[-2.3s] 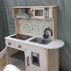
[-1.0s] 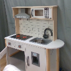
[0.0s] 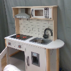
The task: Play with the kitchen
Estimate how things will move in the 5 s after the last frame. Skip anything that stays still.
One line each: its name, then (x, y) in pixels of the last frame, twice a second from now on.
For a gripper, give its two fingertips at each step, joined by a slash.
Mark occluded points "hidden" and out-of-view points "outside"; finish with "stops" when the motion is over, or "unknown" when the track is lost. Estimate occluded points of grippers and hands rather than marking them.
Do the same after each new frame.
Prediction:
white oven door with window: (3, 63) (4, 63) (6, 63) (9, 63) (12, 63) (13, 62) (14, 62) (15, 62) (15, 62) (15, 62) (16, 61)
white robot gripper: outside outside outside (10, 55)/(11, 62) (13, 55)/(13, 61) (15, 53)/(16, 60) (17, 51)/(17, 58) (15, 50)/(15, 58) (16, 53)/(16, 60) (18, 55)/(18, 63) (20, 53)/(20, 61)

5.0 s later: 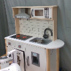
white robot gripper: (20, 53)/(20, 61) (20, 52)/(20, 59) (16, 49)/(17, 56) (13, 48)/(14, 56) (9, 48)/(10, 55) (7, 48)/(6, 53) (5, 49)/(3, 52) (3, 49)/(0, 50) (3, 47)/(0, 47) (5, 47)/(0, 44) (5, 47)/(0, 42)

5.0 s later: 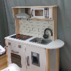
white robot gripper: (5, 47)/(0, 42) (7, 47)/(1, 43) (8, 46)/(2, 43) (9, 46)/(4, 43) (11, 45)/(5, 44) (11, 45)/(7, 43) (11, 45)/(7, 43) (11, 45)/(7, 43) (11, 45)/(8, 43) stops

